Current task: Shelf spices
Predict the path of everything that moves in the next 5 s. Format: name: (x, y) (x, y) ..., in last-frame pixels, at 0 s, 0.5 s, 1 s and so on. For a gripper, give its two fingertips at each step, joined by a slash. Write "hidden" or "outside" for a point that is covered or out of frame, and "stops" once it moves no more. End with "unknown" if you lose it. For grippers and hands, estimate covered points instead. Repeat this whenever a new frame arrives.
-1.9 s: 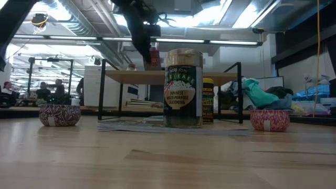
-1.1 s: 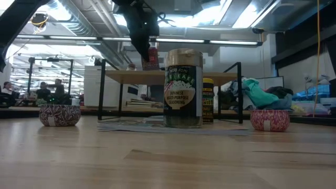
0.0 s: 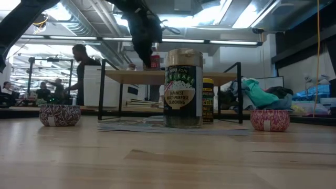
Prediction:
robot's left gripper: (150, 70)/(149, 68) (150, 68)/(150, 67) (151, 66)/(151, 64) (151, 62)/(151, 60) (155, 49)/(154, 46) (161, 45)/(161, 45) (156, 60)/(156, 60) (153, 66)/(153, 66) (153, 66)/(153, 66) (152, 38)/(153, 37) (140, 43)/(139, 38)

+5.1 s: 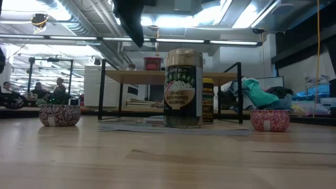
robot's left gripper: (141, 47)/(142, 44) (145, 33)/(151, 21) (128, 38)/(129, 25) (120, 35)/(119, 21) stops
robot's right gripper: outside outside (199, 17)/(195, 28) (202, 49)/(198, 58) (202, 74)/(201, 78) (202, 73)/(201, 79) (198, 79)/(198, 85) (197, 90)/(198, 94) stops

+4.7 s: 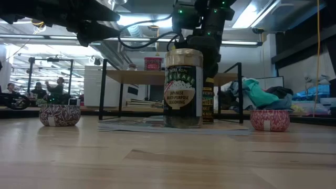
yellow-lidded spice jar: (203, 101) (203, 101) (196, 89) (184, 48) (180, 36) (182, 44) (185, 52) hidden hidden hidden hidden
robot's right gripper: (196, 90)/(199, 93) (196, 90)/(199, 93) (190, 78)/(193, 83) (182, 42)/(185, 50) (176, 7)/(180, 16) (184, 33)/(188, 38) (178, 45)/(182, 48) (179, 50)/(184, 53) (178, 52)/(182, 55) (177, 52)/(181, 56) (173, 50)/(177, 54)

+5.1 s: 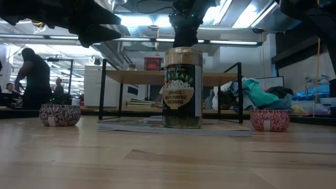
robot's right gripper: (173, 50)/(178, 54) (172, 49)/(177, 53) (167, 45)/(171, 48) (173, 34)/(175, 35) (177, 38)/(177, 38) (177, 47)/(177, 47) (173, 47)/(173, 47) (173, 46)/(173, 46) (177, 49)/(177, 49) (173, 43)/(173, 43) (175, 43)/(175, 43)

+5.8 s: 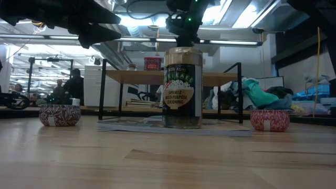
robot's left gripper: (121, 36)/(121, 22) (121, 36)/(121, 22) (121, 36)/(121, 22) (121, 36)/(120, 23) (122, 35)/(121, 20) (138, 35)/(138, 18) (162, 26)/(162, 11) (164, 48)/(158, 28) (166, 63)/(168, 47) (175, 69)/(178, 48) (188, 75)/(191, 52)
robot's right gripper: (177, 59)/(177, 59) (179, 60)/(179, 60) (180, 61)/(180, 61) (171, 54)/(171, 54) outside outside outside outside outside stops

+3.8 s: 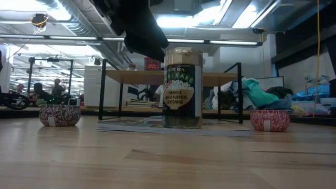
furikake seasoning jar: (183, 88) (184, 88) (185, 89) (186, 89) (196, 78) (220, 34) (215, 33) (210, 33) (209, 42) (209, 50) (211, 52)
robot's left gripper: (166, 60)/(166, 46) (170, 64)/(174, 40) (188, 72)/(191, 46) (189, 78)/(193, 60) (203, 78)/(208, 63) (222, 34)/(229, 13) (209, 22)/(220, 12) (202, 28)/(211, 20) (208, 40)/(217, 35) (209, 49)/(217, 45) (210, 51)/(219, 46)

